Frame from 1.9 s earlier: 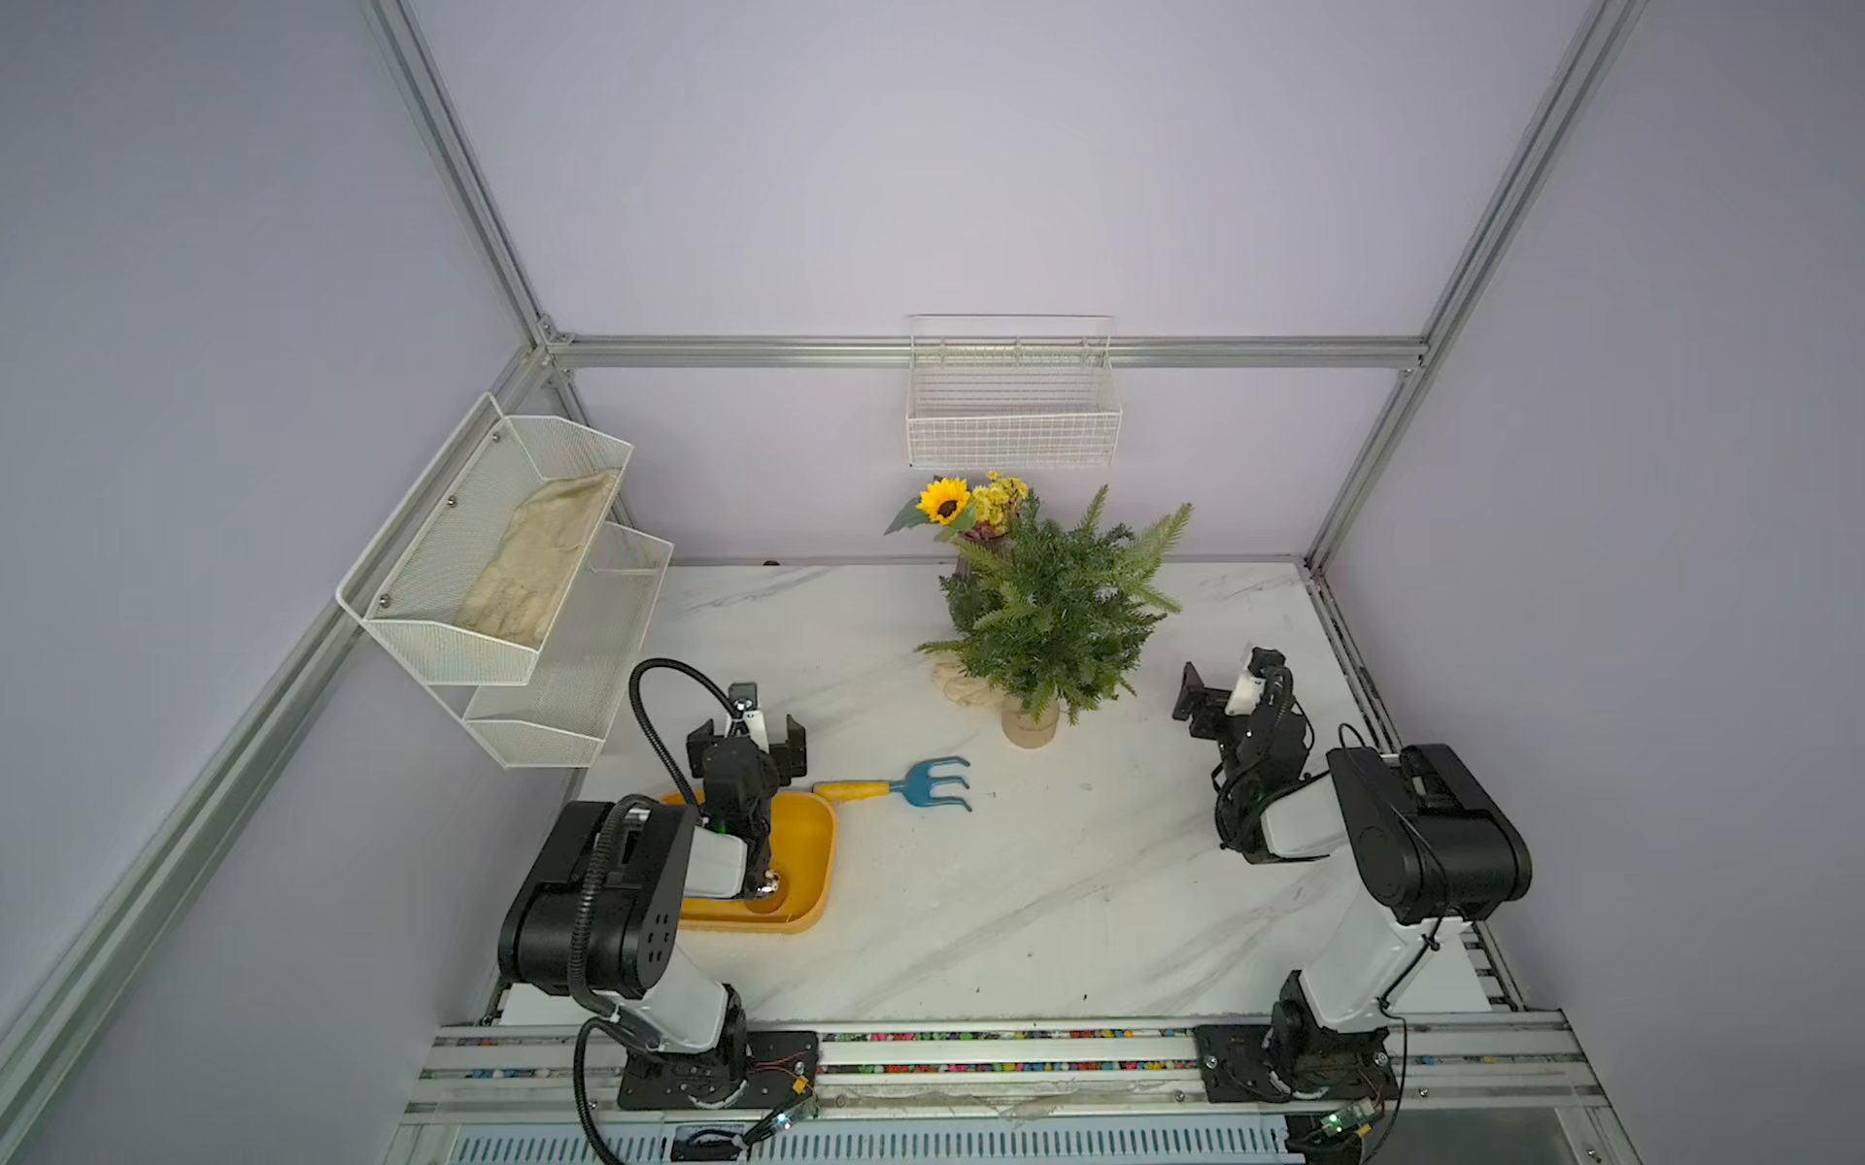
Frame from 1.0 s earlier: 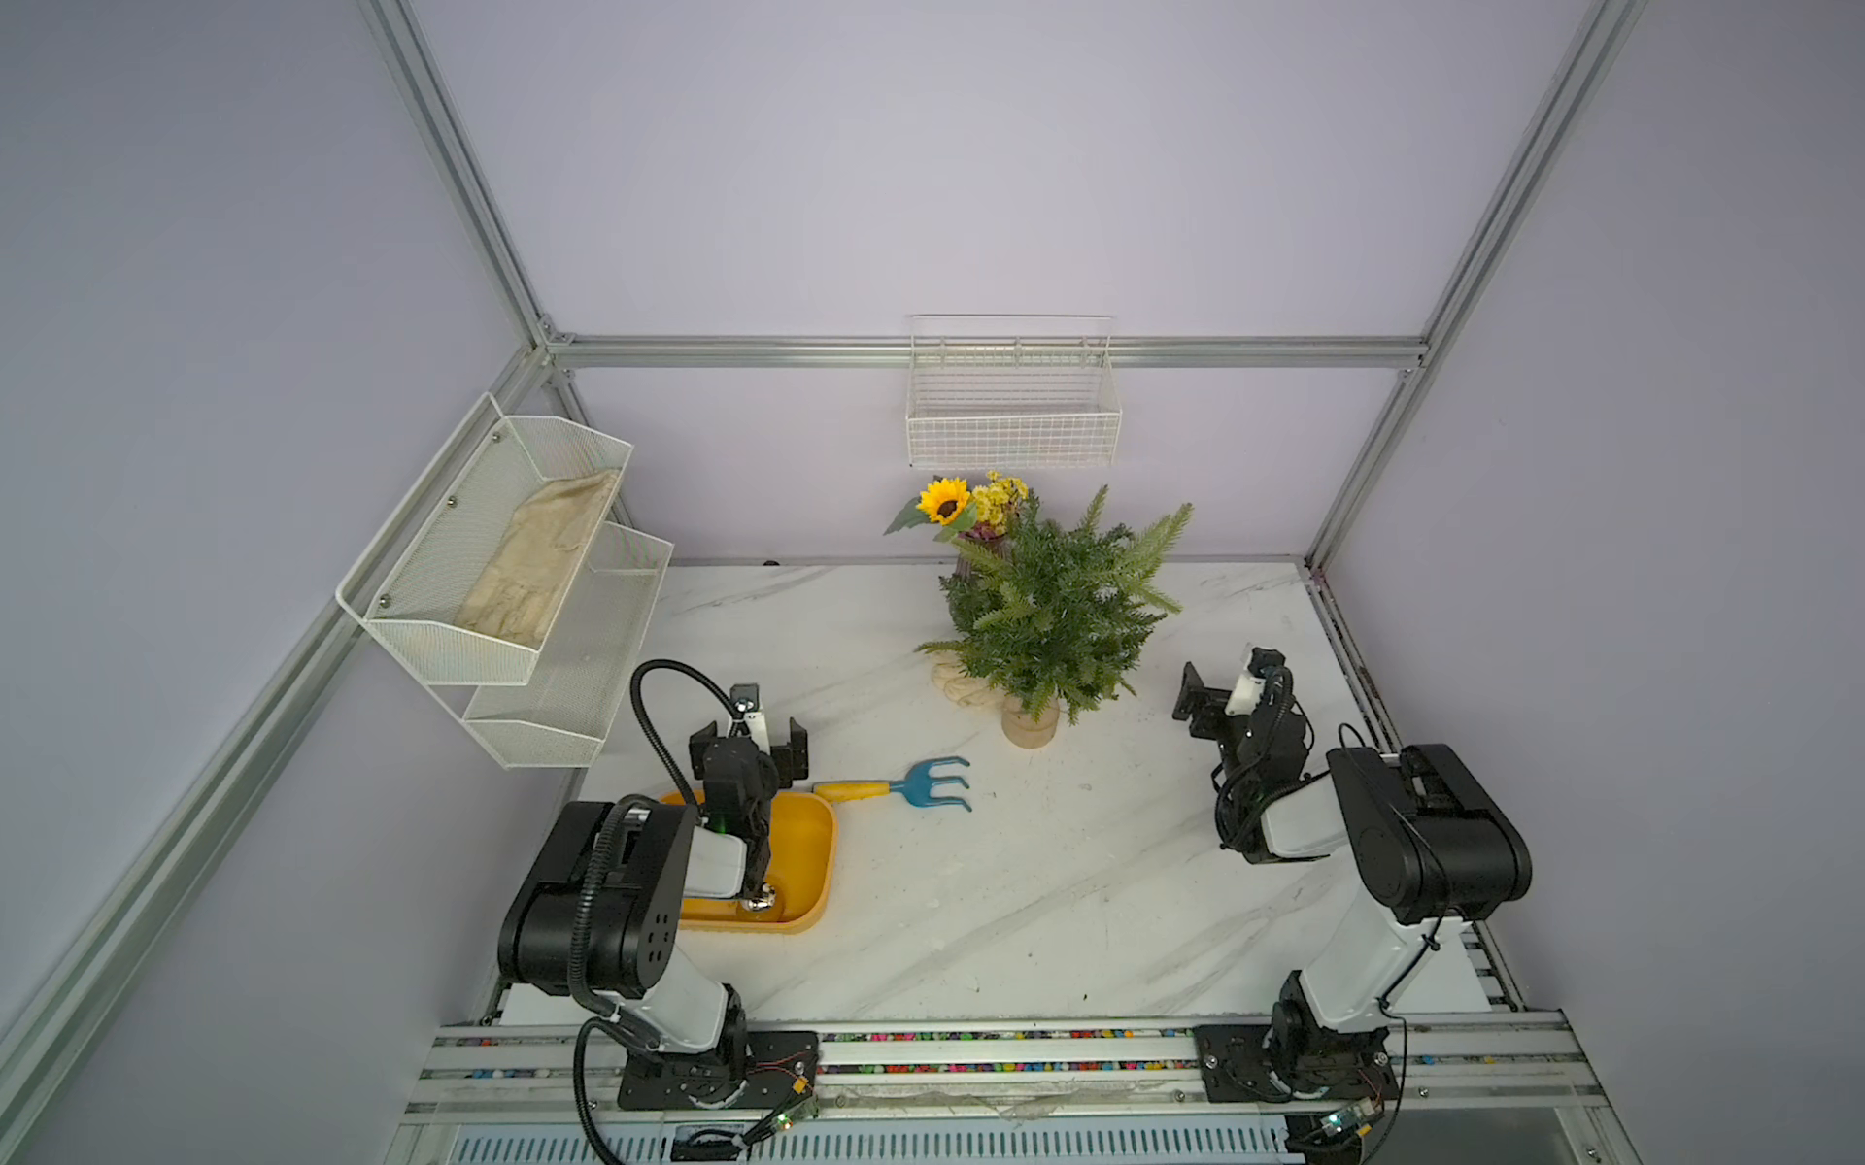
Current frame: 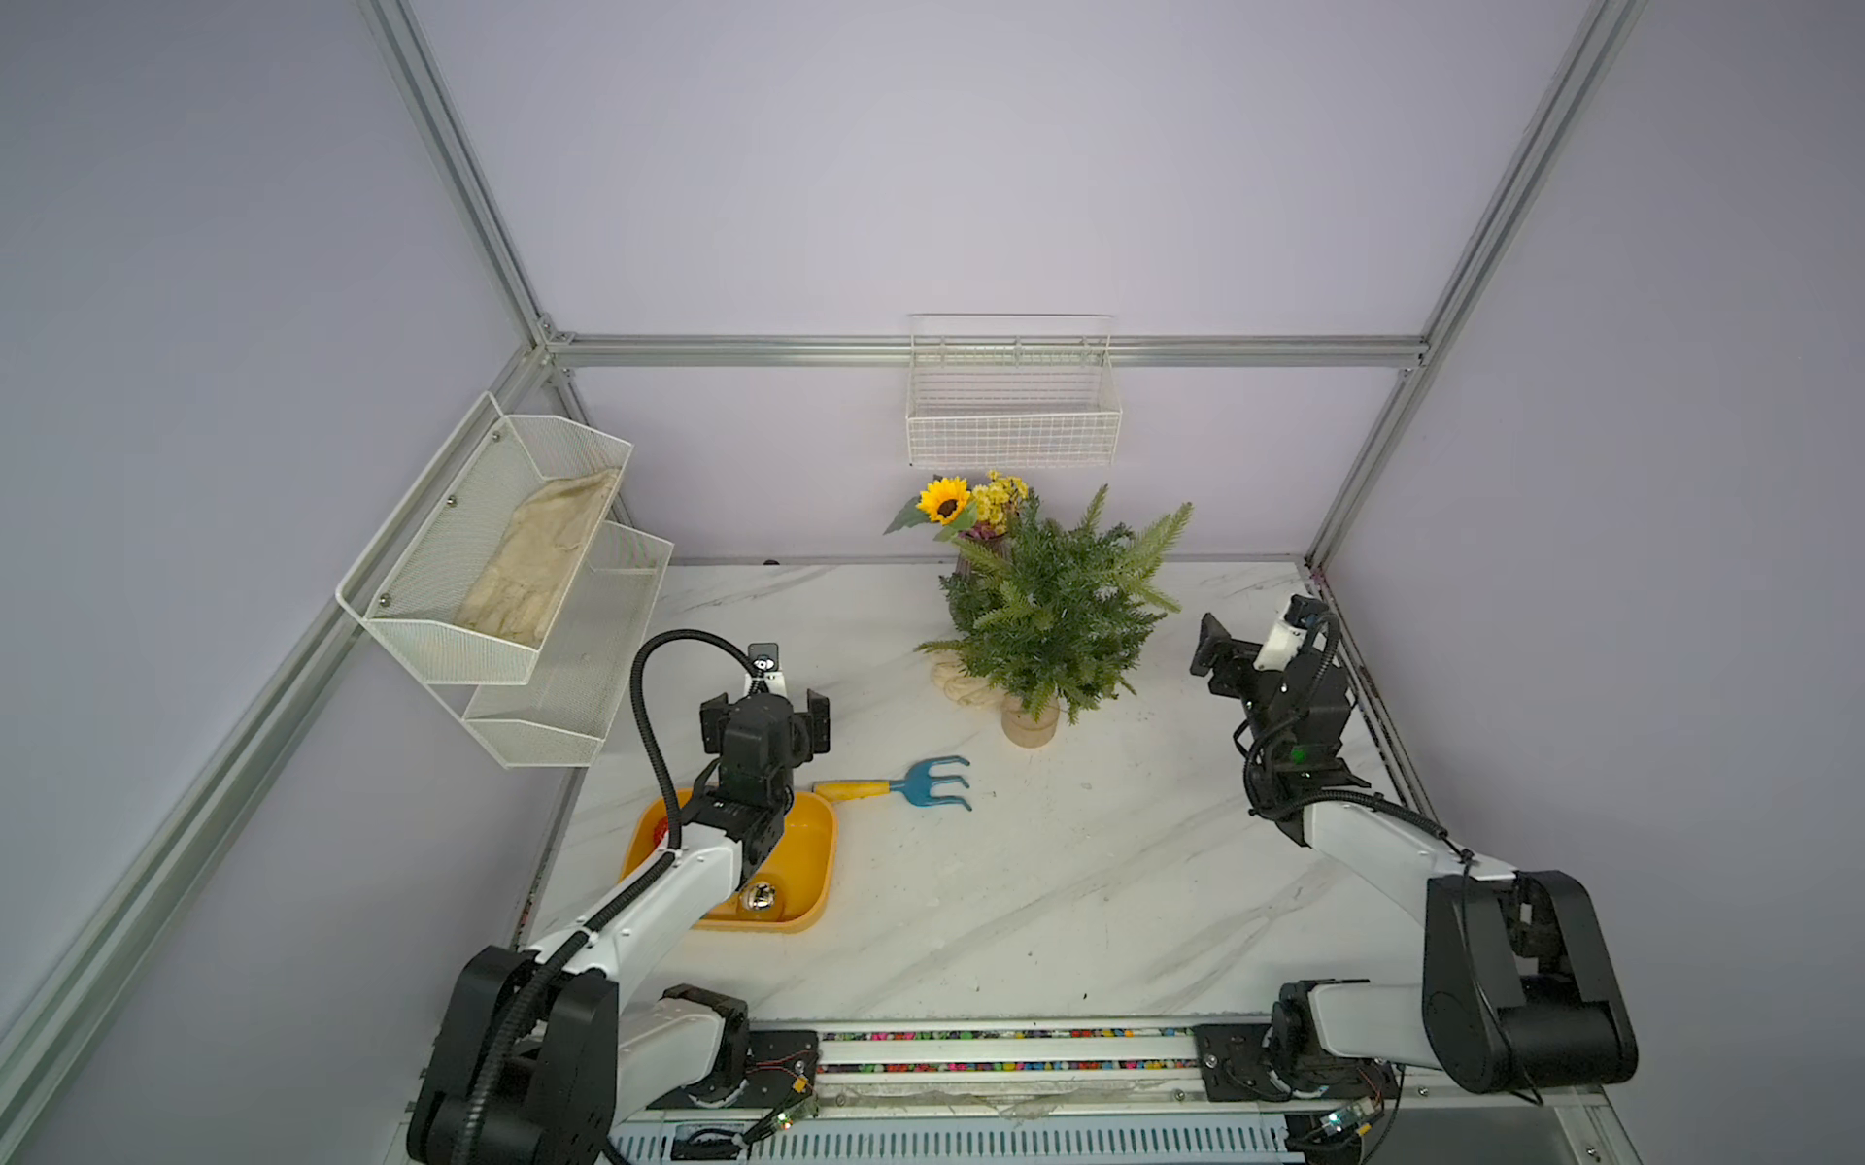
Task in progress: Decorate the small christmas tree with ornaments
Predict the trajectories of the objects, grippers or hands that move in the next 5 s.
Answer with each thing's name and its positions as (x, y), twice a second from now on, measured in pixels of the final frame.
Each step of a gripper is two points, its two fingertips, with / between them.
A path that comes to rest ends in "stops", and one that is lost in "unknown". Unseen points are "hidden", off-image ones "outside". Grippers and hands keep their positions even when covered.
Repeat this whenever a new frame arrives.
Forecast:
yellow plastic tray: (731, 862) (731, 862) (731, 862) (731, 862) (734, 862) (811, 859) (892, 857) (927, 859) (933, 857) (950, 852) (966, 848)
red ball ornament: (670, 836) hidden (676, 830) (676, 830) (678, 830) hidden hidden (915, 824) hidden hidden hidden
shiny silver ball ornament: (758, 894) (758, 894) (758, 894) (758, 894) (760, 894) (835, 891) (914, 889) (947, 891) (954, 890) (970, 889) (987, 887)
matte gold ball ornament: hidden hidden hidden hidden hidden hidden (837, 871) (892, 879) (904, 876) (919, 874) (935, 872)
robot's left gripper: (729, 696)/(806, 694) (804, 781)/(878, 785) (834, 836)/(908, 835) (863, 839)/(936, 836) (824, 849)/(900, 840) (908, 856)/(975, 847) (1005, 849)/(1067, 845) (1003, 815)/(1064, 815) (868, 820)/(926, 812) (802, 835)/(859, 820) (840, 841)/(868, 835)
robot's right gripper: (1204, 619)/(1272, 630) (1163, 655)/(1216, 672) (1143, 689)/(1189, 710) (1139, 697)/(1184, 718) (1138, 697)/(1183, 718) (1132, 700)/(1174, 721) (1104, 723)/(1144, 742) (1073, 762)/(1108, 780) (1018, 833)/(1054, 848) (1009, 861)/(1030, 869) (1022, 856)/(1033, 860)

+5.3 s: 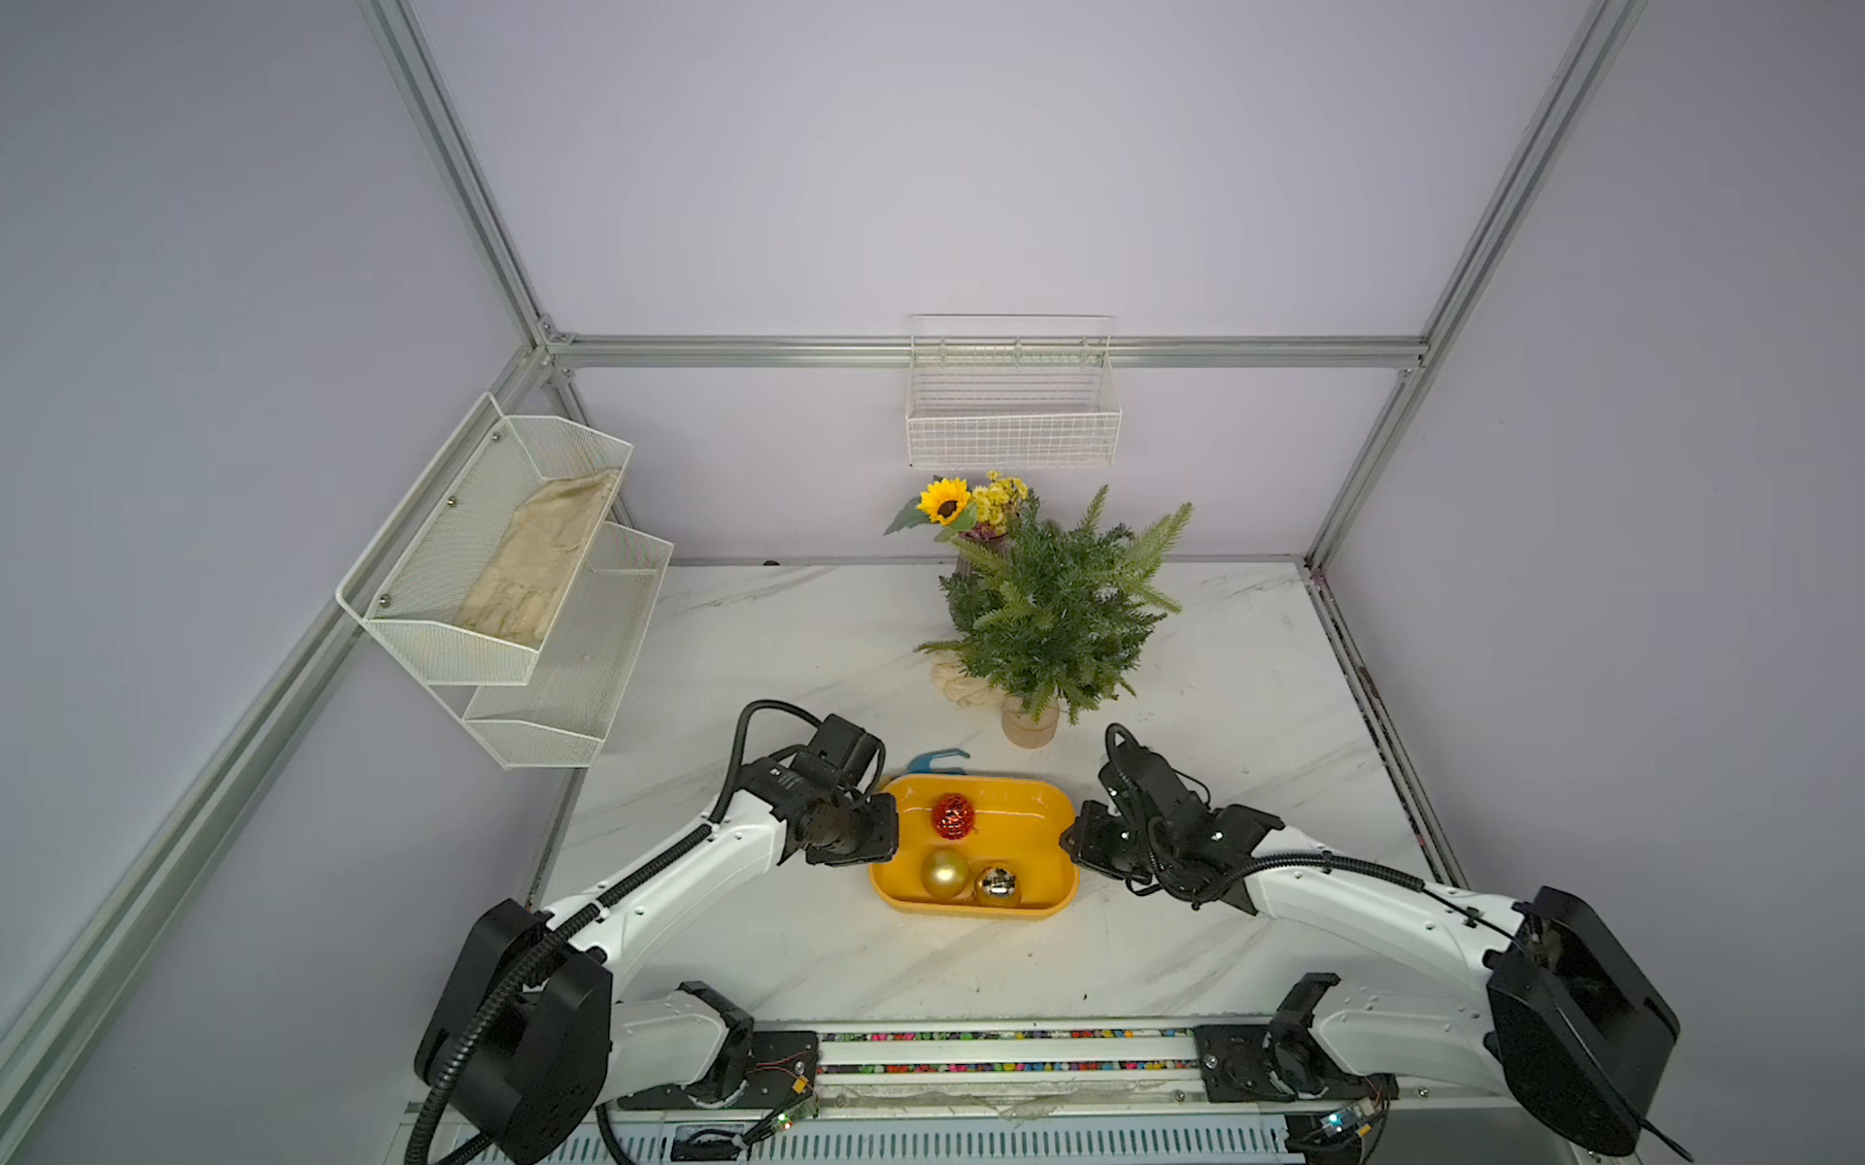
yellow plastic tray: (976, 845) (1032, 862) (1035, 865) (1011, 868) stops
red ball ornament: (953, 815) (997, 833) (999, 836) (991, 833) hidden hidden hidden hidden (1002, 746) (1004, 695) (1007, 611)
shiny silver ball ornament: (997, 885) (1052, 900) (1052, 903) (1032, 906) stops
matte gold ball ornament: (944, 871) (997, 894) (1002, 897) (985, 897) stops
robot's left gripper: (878, 847)/(898, 844) (929, 885)/(949, 884) (894, 888)/(936, 886) (841, 847)/(885, 837) (813, 826)/(862, 817) (780, 788)/(829, 777) (786, 783)/(833, 771) (793, 784)/(838, 773) (815, 769)/(857, 760) (841, 734)/(880, 734) (830, 713)/(872, 719)
robot's right gripper: (1059, 841)/(1069, 845) (1110, 848)/(1122, 852) (1115, 833)/(1154, 847) (1043, 841)/(1090, 842) (952, 847)/(1011, 831) (960, 851)/(1012, 825) (975, 849)/(1015, 827) (974, 832)/(1017, 812) (970, 783)/(1017, 771) (995, 720)/(1038, 709) (1007, 608)/(1047, 594)

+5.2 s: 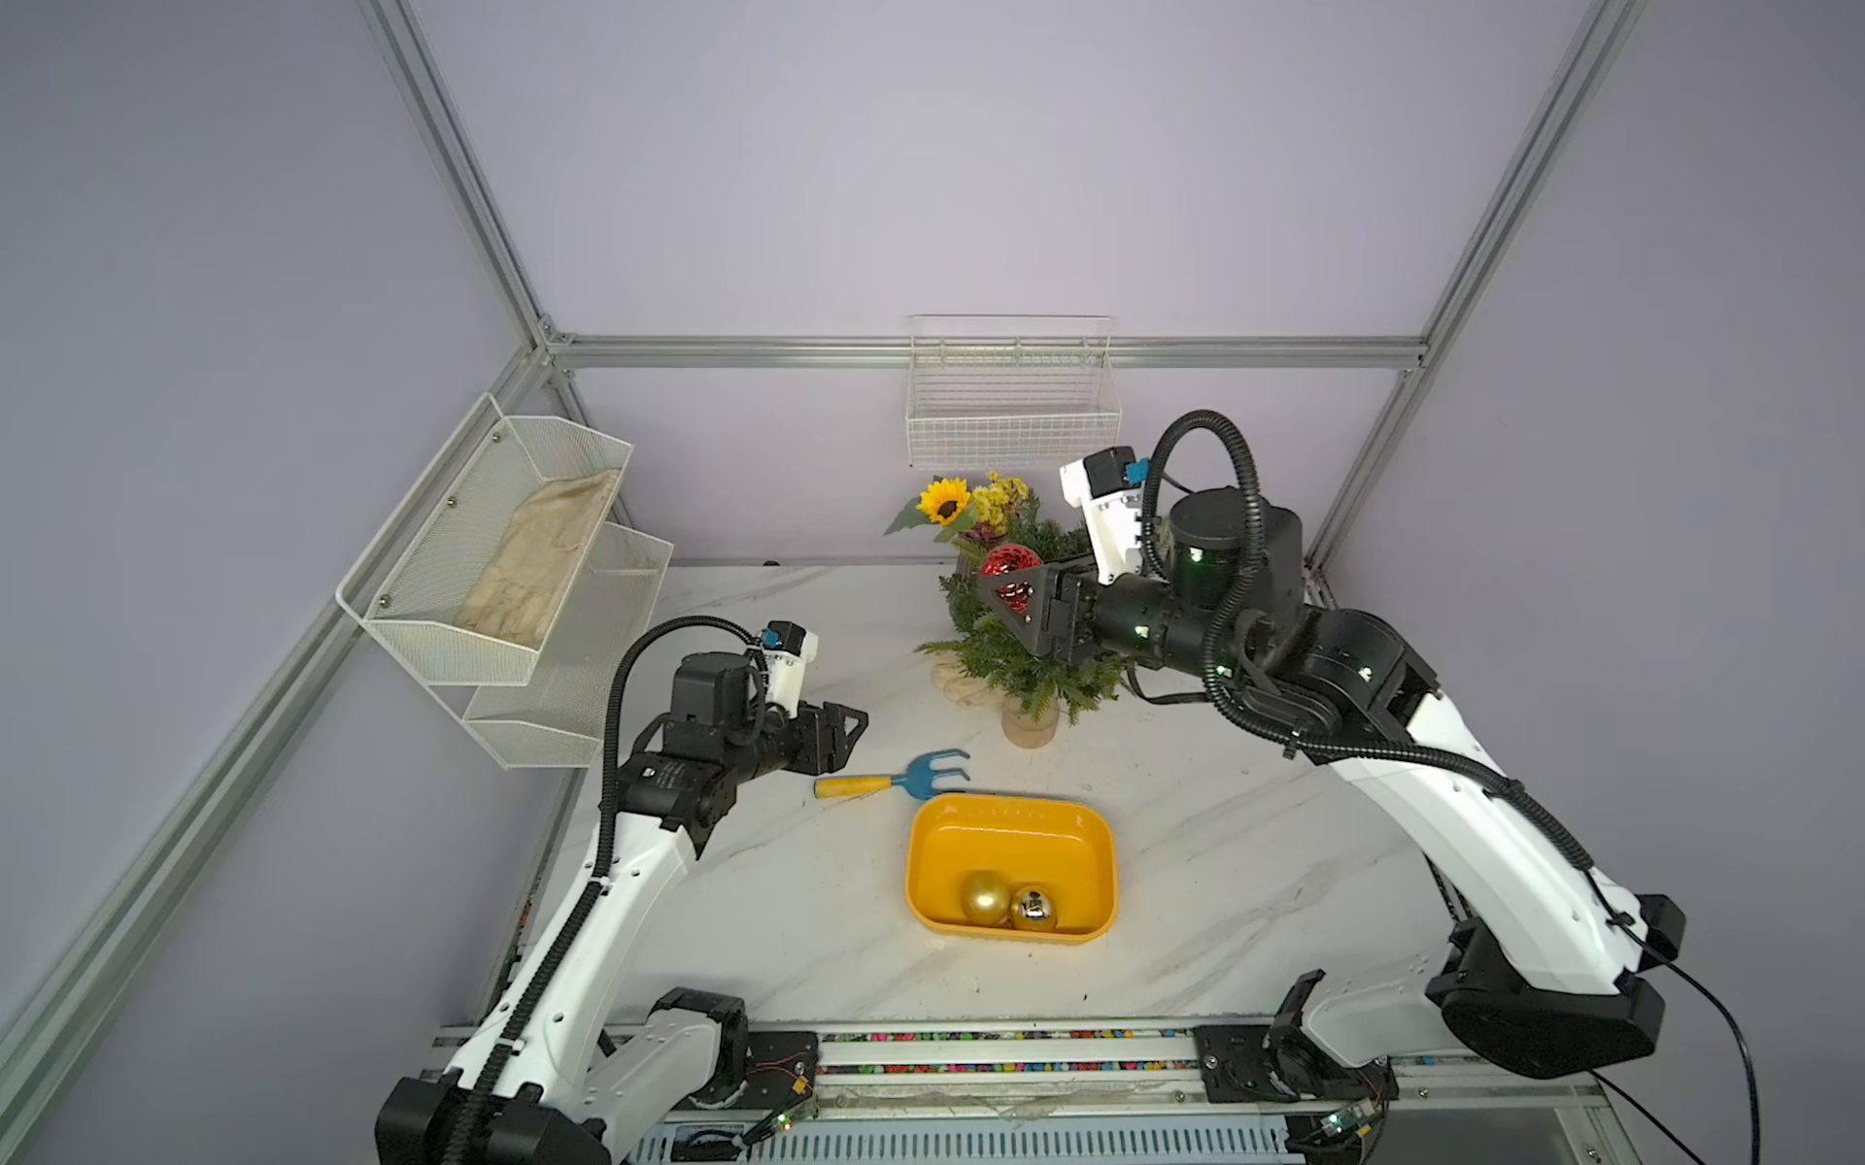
red ball ornament: (1008, 577) (1011, 570) (1013, 563) (1023, 574) (1032, 588) (1020, 644) stops
robot's right gripper: (980, 588)/(1021, 576) (967, 579)/(1008, 570) (983, 573)/(1025, 565) (993, 584)/(1034, 577) (1005, 595)/(1046, 589) (1004, 617)/(1051, 611) (1016, 618)/(1064, 613) (1048, 712)/(1092, 710) (1039, 865)/(1089, 859) (1018, 901)/(1067, 891) (1022, 906)/(1068, 896)

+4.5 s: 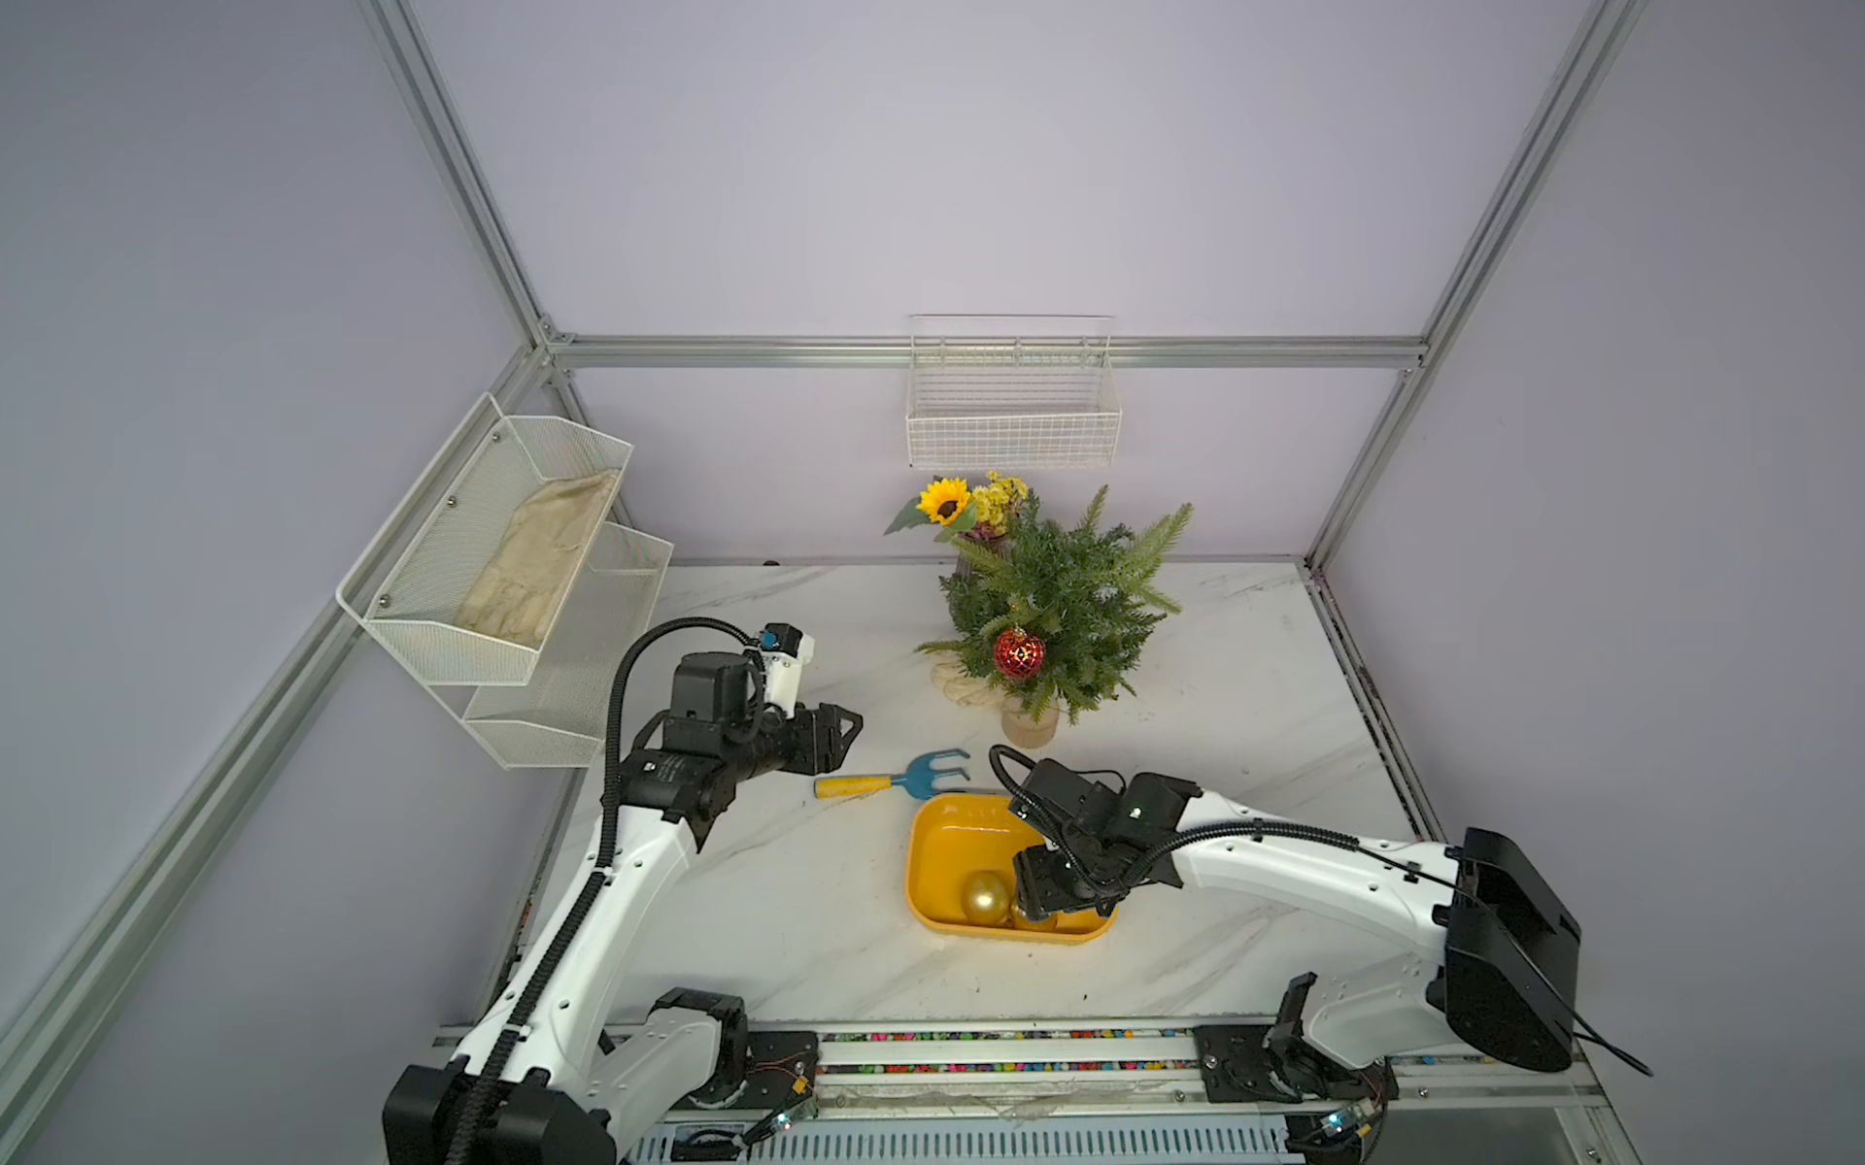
shiny silver ball ornament: (1032, 906) (1032, 906) hidden hidden (1040, 781) (1039, 757) (1039, 737) (1041, 737) (1048, 734) (1061, 727) (1080, 716)
robot's left gripper: (818, 717)/(861, 722) (818, 719)/(861, 724) (818, 719)/(860, 724) (818, 719)/(860, 724) (829, 720)/(870, 726) (937, 746)/(970, 772) (981, 739)/(1014, 764) (997, 738)/(1010, 748) (999, 739)/(999, 740) (993, 739)/(994, 739) (1004, 728)/(1005, 728)
robot's right gripper: (1018, 901)/(1067, 891) (1022, 906)/(1068, 896) (1020, 866)/(1064, 858) (1025, 834)/(1069, 831) (1025, 792)/(1070, 791) (1023, 740)/(1065, 740) (1024, 739)/(1065, 739) (1026, 741)/(1067, 740) (1032, 738)/(1073, 737) (1045, 729)/(1086, 728) (1059, 719)/(1100, 718)

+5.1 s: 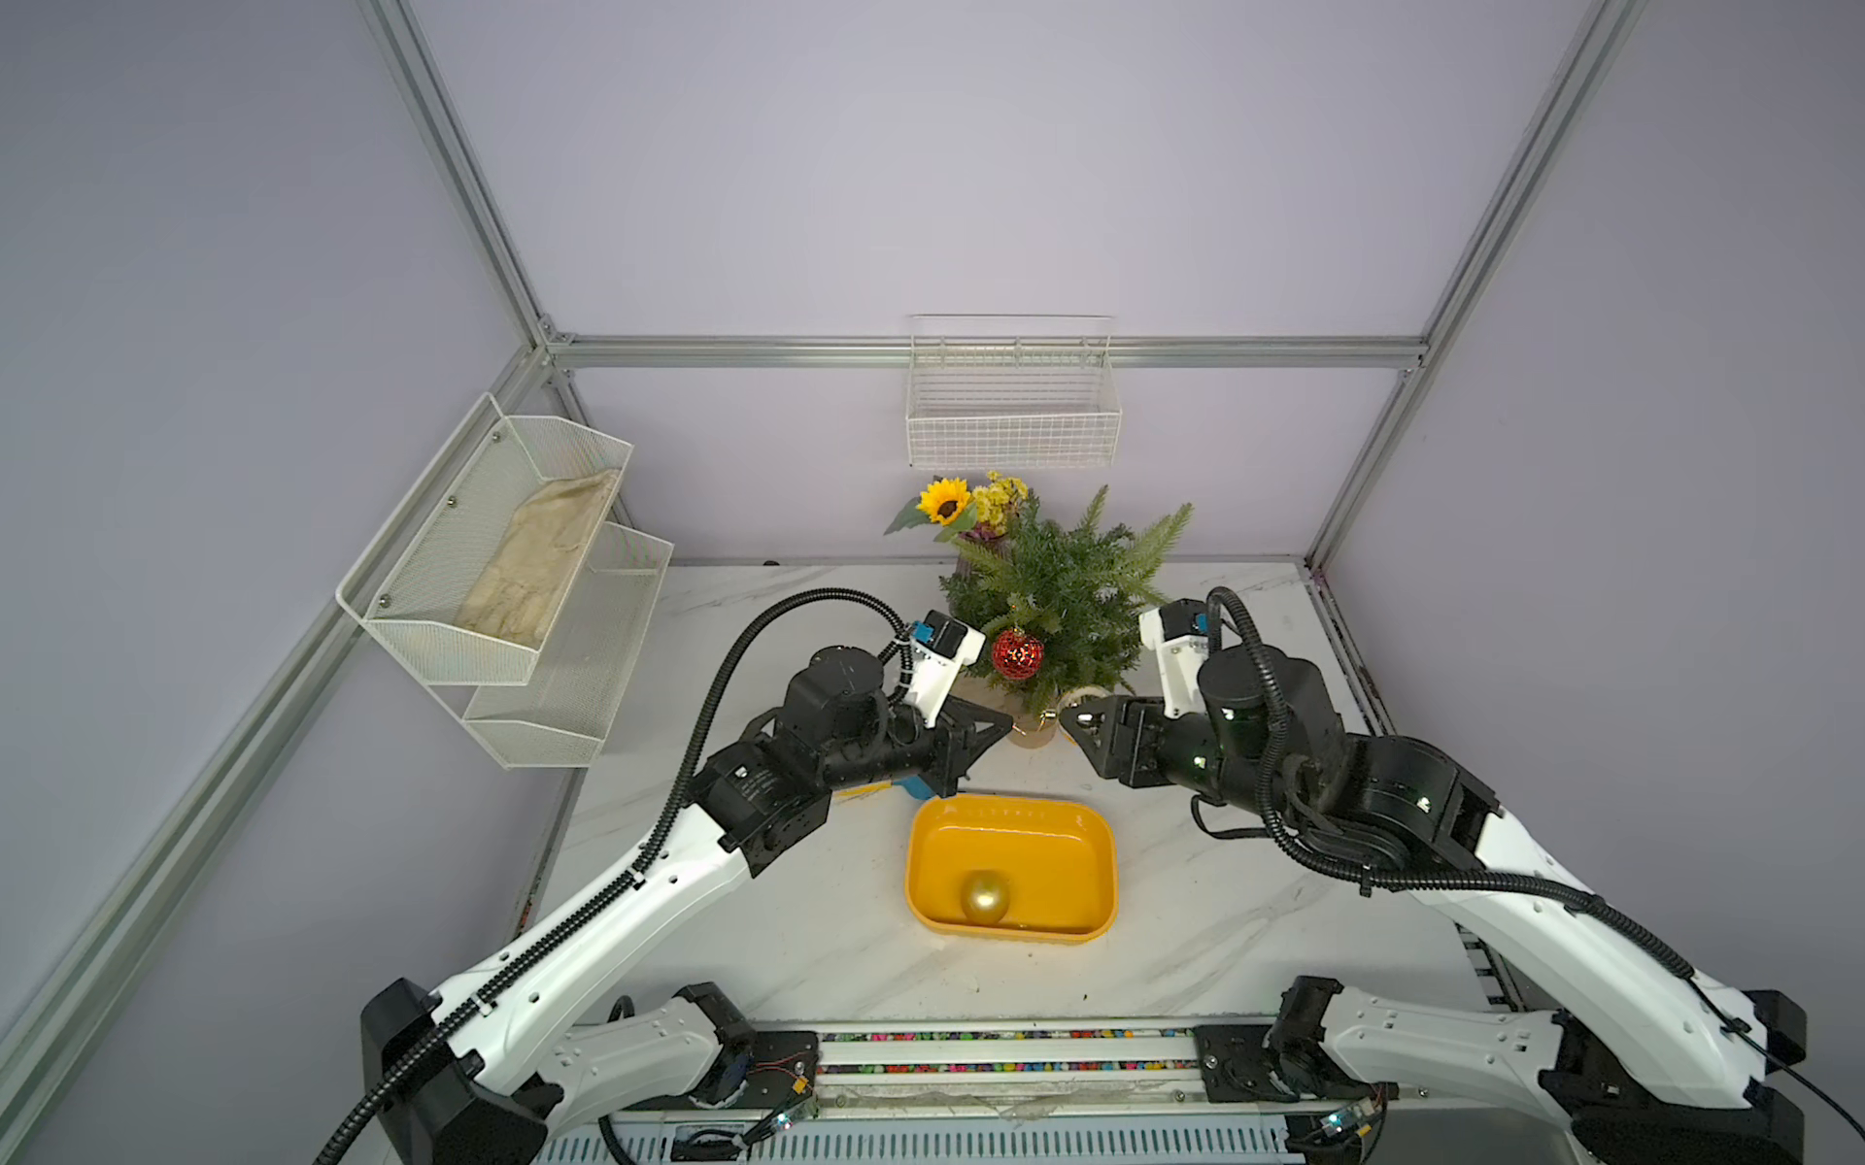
shiny silver ball ornament: (1084, 714) (1111, 711) (1140, 710) (1145, 705) (1145, 693) (1137, 696) (1133, 704) (1131, 706) (1131, 699) (1131, 716) (1128, 743)
robot's left gripper: (1011, 723)/(1012, 723) (1035, 717)/(1036, 718) (1071, 709)/(1072, 710) (1069, 705)/(1070, 706) (1073, 700)/(1074, 701) (1072, 702)/(1073, 702) (1067, 699)/(1068, 699) (1071, 700)/(1071, 700) (1071, 699)/(1072, 699) (1068, 693)/(1075, 696) (1055, 679)/(1071, 685)
robot's right gripper: (1065, 715)/(1108, 715) (1089, 715)/(1134, 716) (1126, 712)/(1173, 716) (1125, 707)/(1174, 711) (1127, 692)/(1177, 697) (1117, 693)/(1165, 697) (1115, 710)/(1162, 714) (1115, 702)/(1161, 706) (1113, 698)/(1160, 701) (1116, 717)/(1162, 721) (1114, 745)/(1158, 751)

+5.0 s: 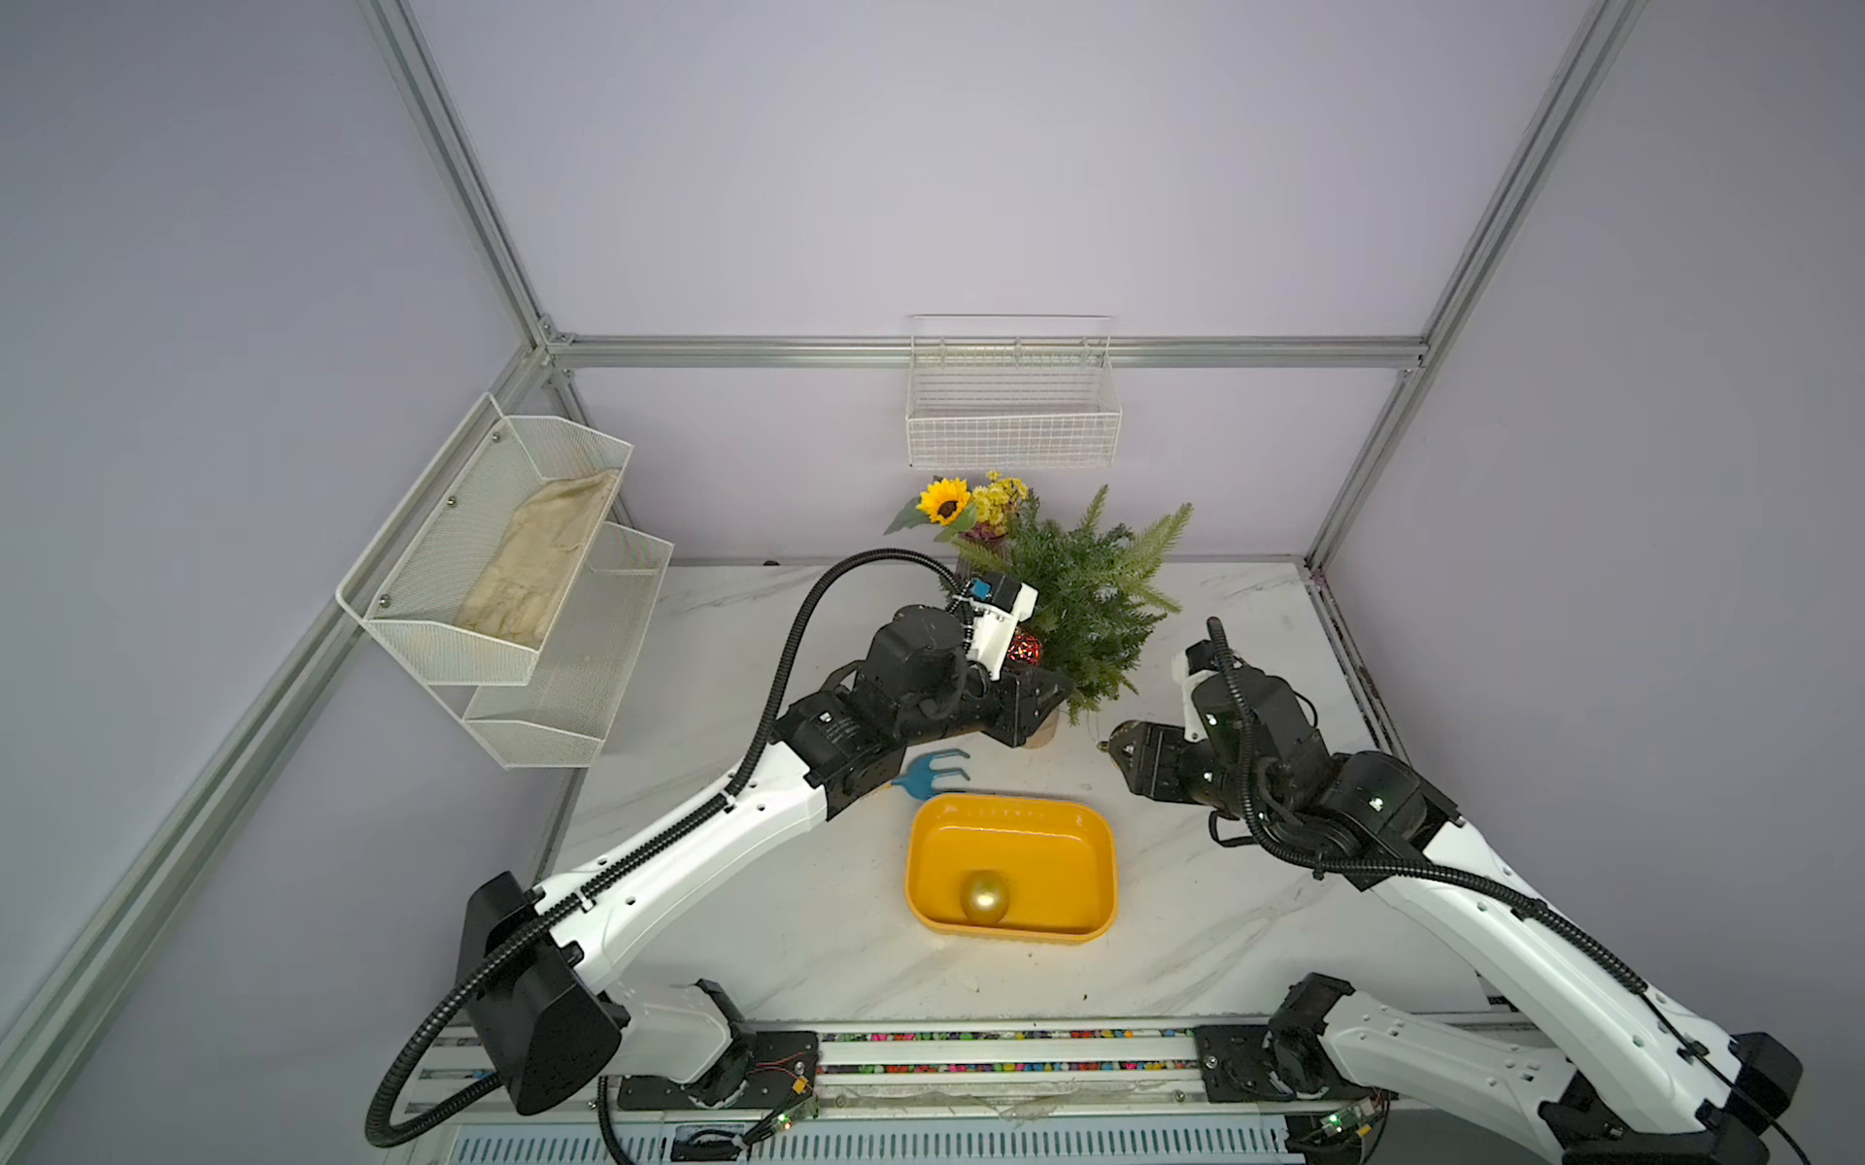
shiny silver ball ornament: (1128, 743) (1055, 725) (1096, 749) (1089, 758) stops
matte gold ball ornament: (985, 897) (985, 897) (985, 897) (985, 897) hidden hidden hidden hidden hidden hidden (953, 714)
robot's left gripper: (1055, 679)/(1071, 685) (1047, 670)/(1065, 677) (1003, 698)/(1023, 704) (975, 819)/(1016, 832) (954, 888)/(1018, 909) (960, 894)/(1018, 912) (960, 897)/(1011, 915) (962, 895)/(1004, 910) (957, 847)/(1002, 861) (949, 786)/(991, 810) (897, 671)/(943, 693)

